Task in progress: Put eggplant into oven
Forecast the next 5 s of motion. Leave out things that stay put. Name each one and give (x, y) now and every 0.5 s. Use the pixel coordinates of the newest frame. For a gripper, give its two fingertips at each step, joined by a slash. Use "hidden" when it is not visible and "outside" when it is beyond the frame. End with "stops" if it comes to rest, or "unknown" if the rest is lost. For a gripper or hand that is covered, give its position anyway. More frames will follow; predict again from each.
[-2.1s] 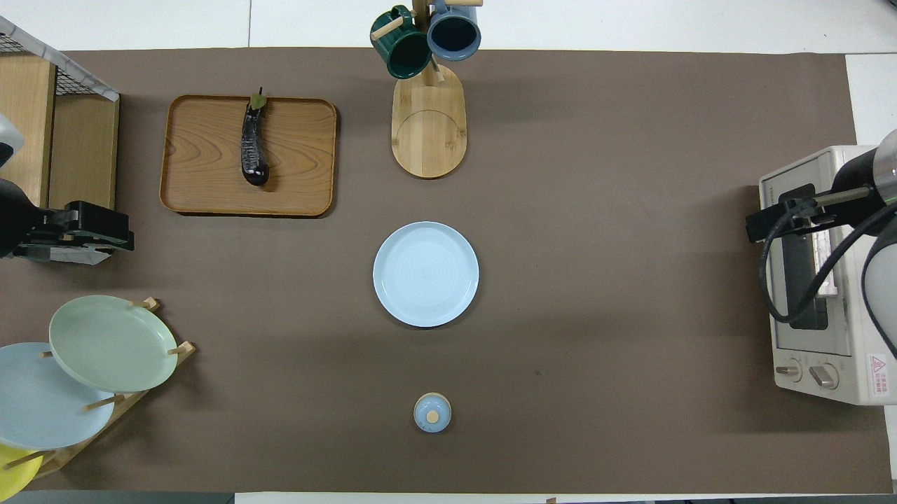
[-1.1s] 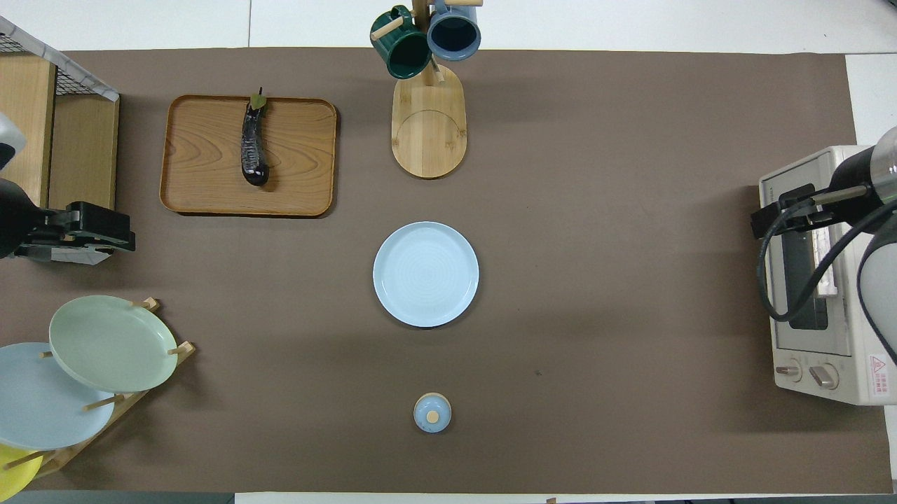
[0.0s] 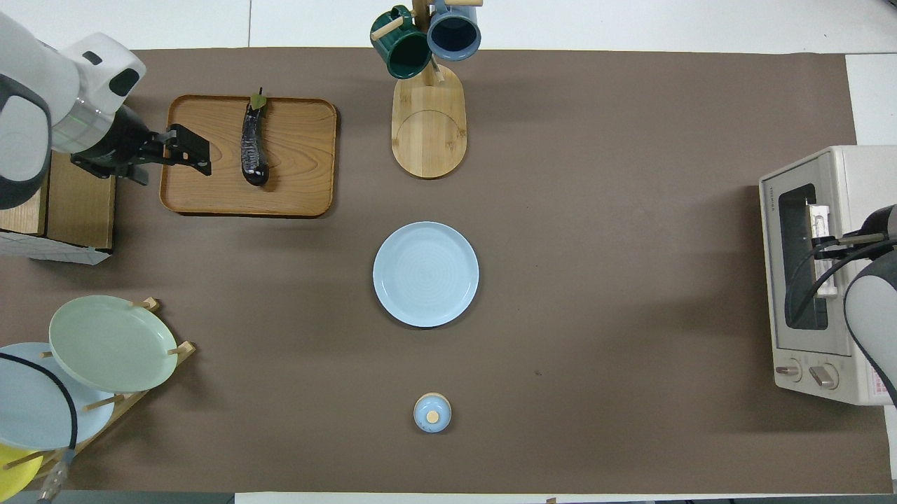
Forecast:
dark purple eggplant: (254, 141) (254, 141) (254, 141) (256, 141) (264, 145) (305, 175) (373, 219) (418, 263) stops
oven door with glass window: (805, 256) (805, 256) (787, 256) (764, 258) (741, 259) (733, 261) stops
robot's left gripper: (204, 164)/(146, 174) (265, 155)/(217, 159) (270, 164)/(225, 166) (263, 165)/(238, 166) (258, 161)/(234, 163) (332, 213)/(304, 218) (421, 266)/(397, 270) (431, 286)/(407, 290) (431, 277)/(391, 285) (362, 232)/(306, 243) (230, 206)/(169, 213)
robot's right gripper: (832, 251)/(831, 251) (828, 250)/(827, 250) (792, 247)/(792, 247) (736, 248)/(736, 248) (697, 248)/(696, 248) (681, 250)/(680, 250) (671, 252)/(670, 252) (612, 245)/(610, 245) (592, 235)/(567, 236) (535, 247)/(510, 247) (391, 276)/(369, 276)

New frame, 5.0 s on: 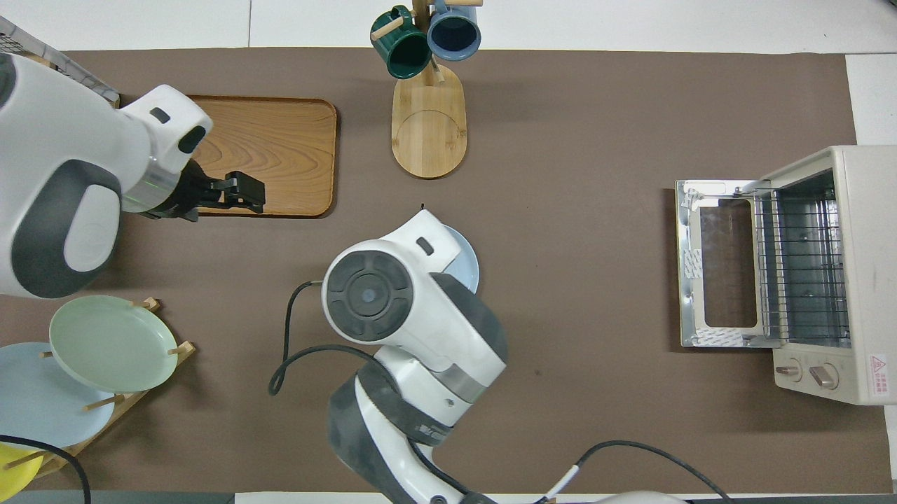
dark purple eggplant: (416, 265) (416, 265) (417, 264) (441, 253) (504, 223) (559, 201) (701, 220) hidden (789, 233) (783, 239) hidden
light blue plate: (426, 273) (426, 273) (427, 273) (450, 264) (516, 236) (571, 218) (712, 240) (791, 248) (798, 253) (792, 262) hidden
robot's left gripper: (233, 205)/(172, 212) (170, 226)/(98, 230) (131, 233)/(52, 239) (138, 228)/(63, 235) (126, 227)/(49, 233) (119, 227)/(42, 233) (125, 230)/(48, 234) (128, 232)/(52, 236) (126, 225)/(49, 229) (123, 228)/(46, 233) (123, 232)/(46, 237)
robot's right gripper: (393, 277)/(371, 277) (384, 275)/(365, 277) (394, 289)/(380, 291) (395, 290)/(393, 291) (442, 262)/(441, 262) (581, 231)/(580, 231) (684, 248)/(683, 248) (755, 259)/(753, 259) (757, 269)/(755, 270) (764, 264)/(738, 270) (676, 253)/(676, 254)

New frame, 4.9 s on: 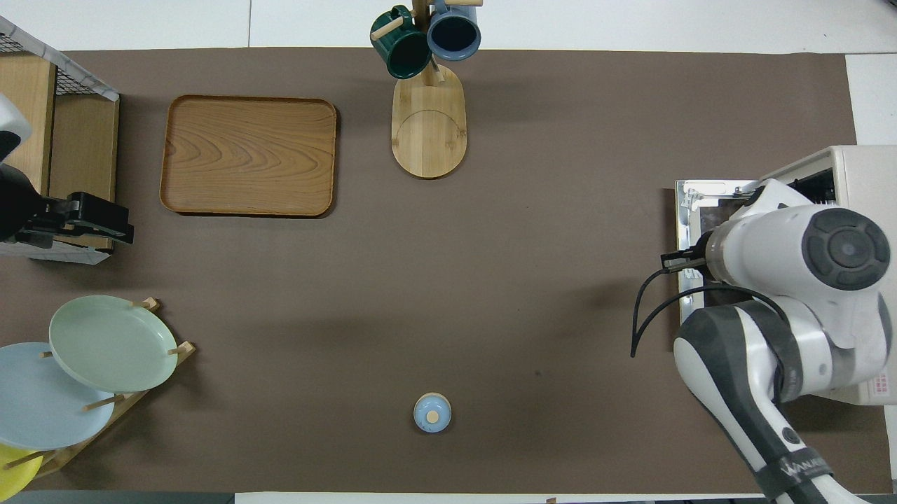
light blue plate: hidden (796, 263) (796, 263) (796, 263) (812, 262) hidden hidden (844, 262) stops
oven door with glass window: (727, 263) (727, 263) (727, 263) (727, 263) (739, 260) (787, 257) (805, 256) stops
robot's right gripper: (690, 256)/(689, 256) (653, 255)/(652, 255) (669, 259)/(669, 259) (676, 259)/(676, 259) (743, 235)/(743, 235) (815, 232)/(815, 233) (814, 233)/(808, 234) (831, 231)/(771, 245) (836, 221)/(762, 239) (847, 209)/(773, 225) (849, 207)/(773, 222)

